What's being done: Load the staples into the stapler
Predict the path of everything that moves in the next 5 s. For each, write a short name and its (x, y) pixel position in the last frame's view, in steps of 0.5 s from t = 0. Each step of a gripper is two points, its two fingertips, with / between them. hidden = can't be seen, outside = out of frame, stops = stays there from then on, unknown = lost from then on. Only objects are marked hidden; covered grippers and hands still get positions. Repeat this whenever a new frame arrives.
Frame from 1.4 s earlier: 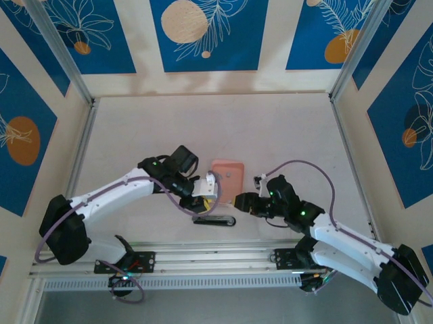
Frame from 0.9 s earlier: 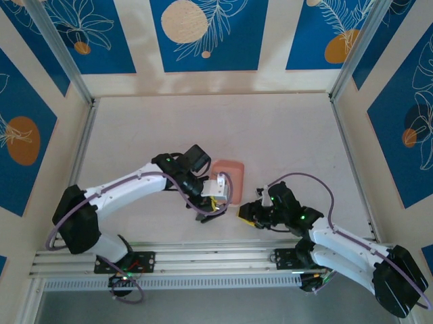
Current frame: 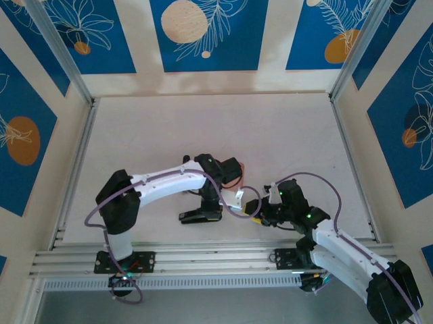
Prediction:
black stapler: (200, 217) (201, 216) (201, 215) (201, 215) (201, 215) (201, 217) (201, 217) (194, 209) (179, 190) (171, 178) (171, 178)
robot's left gripper: (214, 211)/(214, 216) (218, 205)/(218, 218) (218, 206)/(219, 214) (219, 211)/(219, 216) (214, 201)/(215, 217) (203, 200)/(204, 219) (205, 213)/(205, 220) (196, 195)/(199, 201) (167, 172)/(173, 173) (167, 172)/(172, 172) (164, 161)/(178, 160)
robot's right gripper: (243, 210)/(248, 214) (243, 210)/(249, 214) (244, 211)/(249, 214) (244, 211)/(249, 215) (244, 211)/(250, 215) (243, 210)/(251, 214) (244, 210)/(252, 214) (244, 207)/(252, 211) (243, 201)/(251, 206) (243, 201)/(251, 206) (243, 192)/(251, 196)

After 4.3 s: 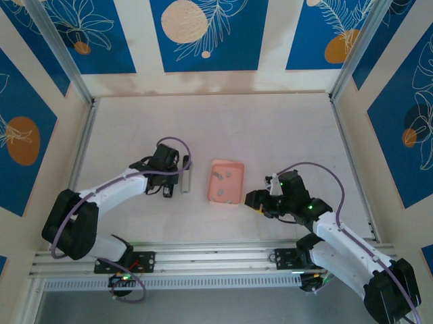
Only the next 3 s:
robot's left gripper: (167, 172)/(172, 173) (167, 169)/(175, 168) (139, 143)/(164, 144) (129, 164)/(153, 167) (127, 151)/(150, 152) stops
robot's right gripper: (243, 201)/(251, 206) (241, 200)/(250, 205) (260, 167)/(278, 173) (271, 167)/(293, 166) (261, 156)/(282, 150) (270, 152)/(291, 149) (271, 152)/(291, 149)

